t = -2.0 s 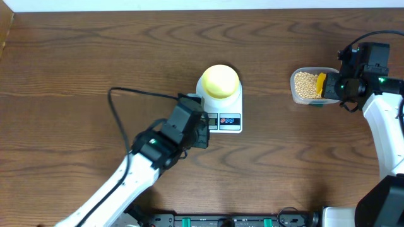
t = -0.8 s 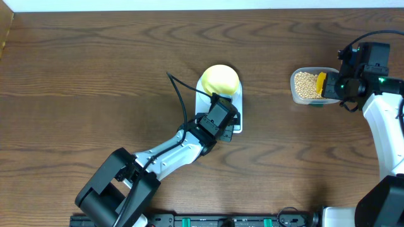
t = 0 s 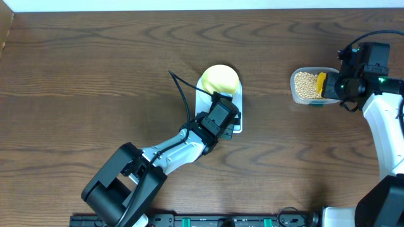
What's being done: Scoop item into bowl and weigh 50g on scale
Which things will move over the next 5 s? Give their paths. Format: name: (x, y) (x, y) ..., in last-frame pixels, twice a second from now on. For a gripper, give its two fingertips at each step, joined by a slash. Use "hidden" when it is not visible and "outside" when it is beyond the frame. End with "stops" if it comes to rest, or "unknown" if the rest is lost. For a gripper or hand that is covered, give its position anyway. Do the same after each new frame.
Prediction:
robot's left gripper: (223, 118)/(223, 118) (223, 118)/(224, 118) (222, 119)/(223, 119) (222, 118)/(223, 118) (221, 119)/(222, 120) (221, 119)/(222, 119) (221, 121)/(222, 121) (221, 120)/(222, 121) (215, 107)/(216, 107) (159, 126)/(194, 136) (150, 141)/(184, 152)

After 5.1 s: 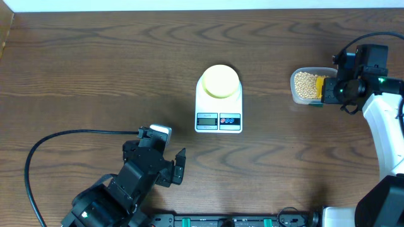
robot's left gripper: (150, 141)/(184, 152) (150, 141)/(184, 151) (154, 134)/(189, 142) (178, 144)/(182, 144) (219, 129)/(219, 129) (226, 127)/(227, 127) (222, 124)/(223, 124) (222, 125)/(223, 126) (224, 118)/(225, 119) (225, 118)/(225, 119) (222, 116)/(223, 117)

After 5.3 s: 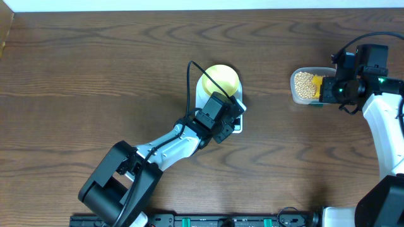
robot's left gripper: (226, 120)/(227, 120) (226, 119)/(226, 120) (224, 120)/(224, 121) (225, 119)/(225, 120) (224, 120)/(225, 121) (224, 119)/(224, 120) (221, 121)/(221, 121) (213, 94)/(229, 105) (137, 100)/(172, 107) (130, 120)/(164, 128) (130, 121)/(163, 129)
robot's right gripper: (324, 90)/(324, 90) (324, 90)/(324, 90) (324, 90)/(324, 90) (324, 90)/(324, 90) (324, 90)/(324, 90) (324, 90)/(324, 90) (324, 90)/(324, 90) (324, 91)/(324, 91) (323, 97)/(323, 97) (322, 103)/(322, 103) (322, 105)/(322, 105)

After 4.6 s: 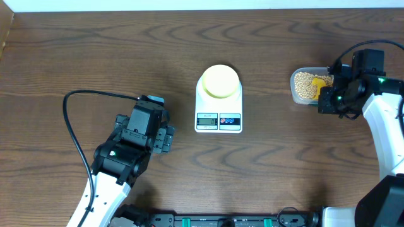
robot's left gripper: (130, 121)/(163, 129) (130, 121)/(163, 129) (130, 121)/(164, 129) (152, 115)/(184, 125) (163, 119)/(194, 129) (163, 114)/(194, 120) (144, 112)/(175, 110) stops
robot's right gripper: (322, 104)/(322, 104) (322, 105)/(322, 105) (325, 97)/(325, 97) (327, 97)/(327, 97) (326, 101)/(326, 101) (320, 102)/(320, 102) (321, 102)/(321, 102) (321, 106)/(321, 106) (314, 109)/(314, 109) stops

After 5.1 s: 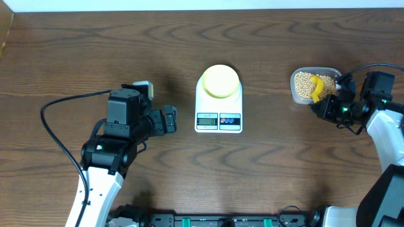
yellow scoop: (316, 88) (314, 88) (314, 87) (314, 86) (315, 86) (316, 86) (324, 86) (330, 84) (322, 80) (315, 76) (300, 75)
robot's right gripper: (313, 107)/(313, 107) (312, 107)/(312, 107) (313, 106)/(313, 106) (312, 104)/(312, 104) (311, 104)/(311, 104) (312, 103)/(312, 103) (319, 102)/(319, 102) (330, 99)/(330, 99) (329, 95)/(329, 95) (325, 93)/(325, 93) (304, 93)/(304, 93)

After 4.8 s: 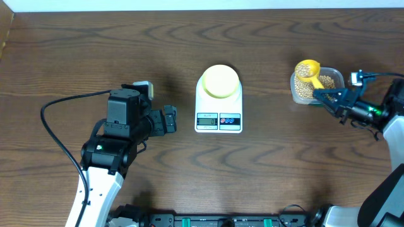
yellow scoop: (310, 74) (286, 76) (267, 76) (254, 71) (251, 67) (248, 63) (248, 61) stops
robot's left gripper: (144, 112)/(175, 110) (144, 112)/(175, 110) (144, 112)/(175, 110) (129, 111)/(161, 107) (127, 115)/(159, 110) (130, 114)/(161, 110) (160, 116)/(188, 120) (181, 126)/(207, 135) (176, 118)/(203, 127) stops
robot's right gripper: (314, 93)/(314, 93) (293, 95)/(293, 95) (277, 95)/(277, 95) (263, 89)/(263, 89) (256, 86)/(256, 86) (257, 81)/(257, 81) (258, 77)/(258, 77) (258, 77)/(258, 77) (258, 77)/(258, 77) (258, 77)/(258, 77) (254, 79)/(254, 79)

